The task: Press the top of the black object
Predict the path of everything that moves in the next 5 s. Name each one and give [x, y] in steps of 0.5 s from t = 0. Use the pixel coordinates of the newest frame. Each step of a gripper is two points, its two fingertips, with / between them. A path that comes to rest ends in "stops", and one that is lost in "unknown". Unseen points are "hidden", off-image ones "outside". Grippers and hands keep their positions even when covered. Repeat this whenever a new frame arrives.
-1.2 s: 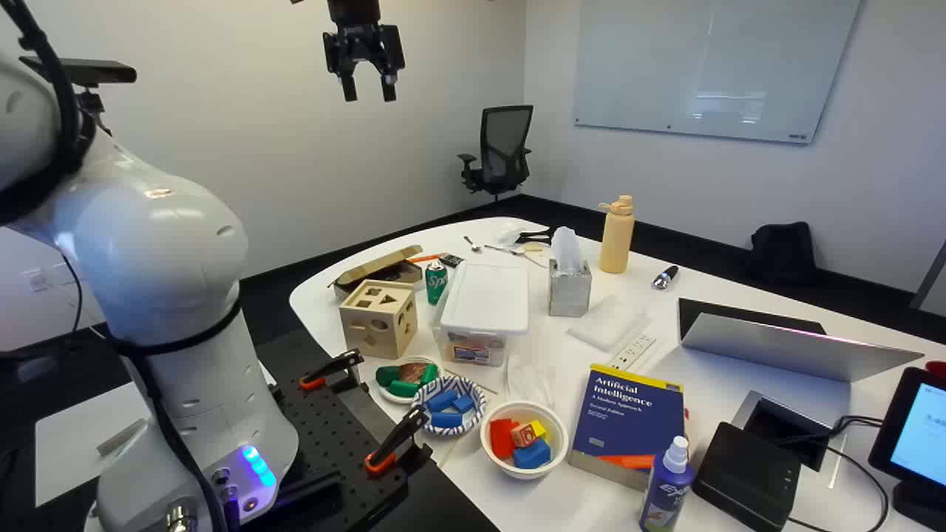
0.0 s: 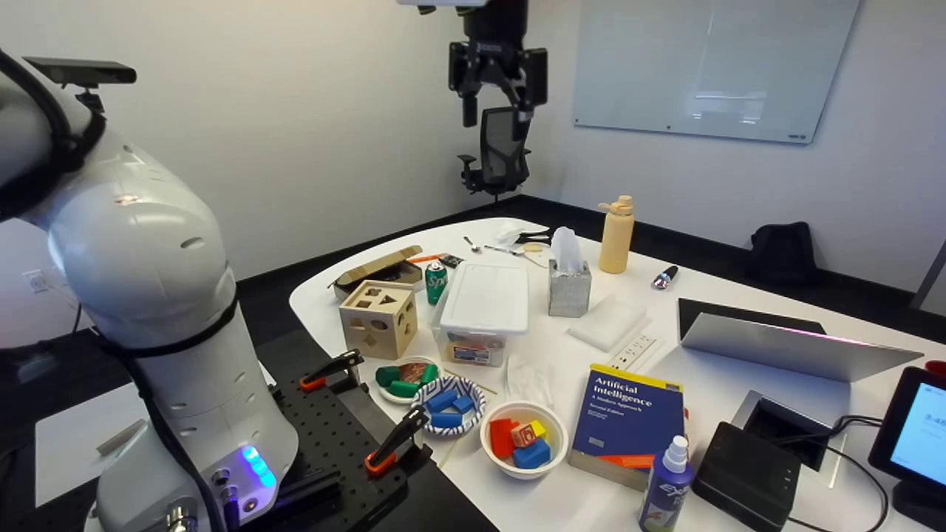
gripper: [520, 139]/[474, 126] [656, 225]/[596, 205] [733, 313]/[667, 286] [800, 404]/[726, 367] [802, 439]/[732, 399] [777, 446]/[713, 407] [760, 451]/[699, 412] [733, 450]/[698, 428] [714, 439]/[713, 439] [717, 444]/[716, 443] [716, 447]/[716, 447]

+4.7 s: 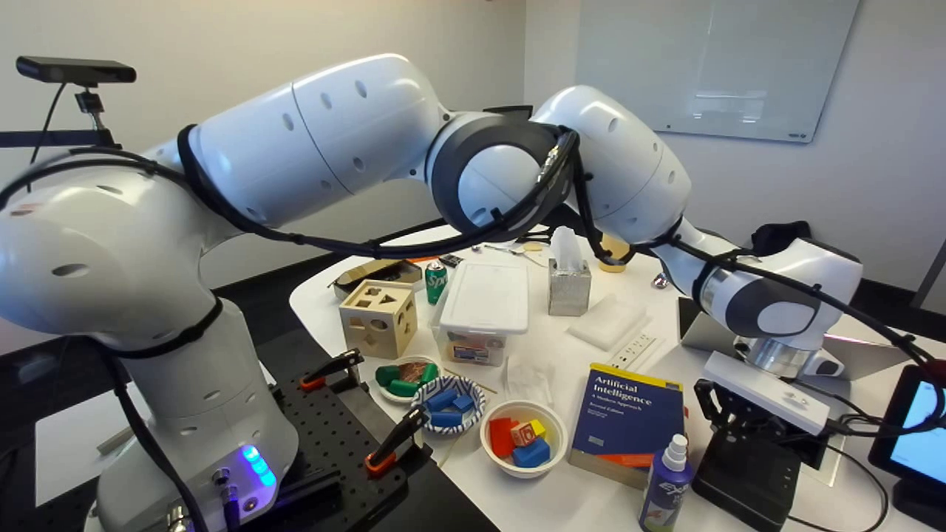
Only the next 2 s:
gripper: [716, 446]/[716, 445] [716, 447]/[716, 447] [716, 447]/[715, 447] [728, 428]/[726, 427] [740, 399]/[705, 382]

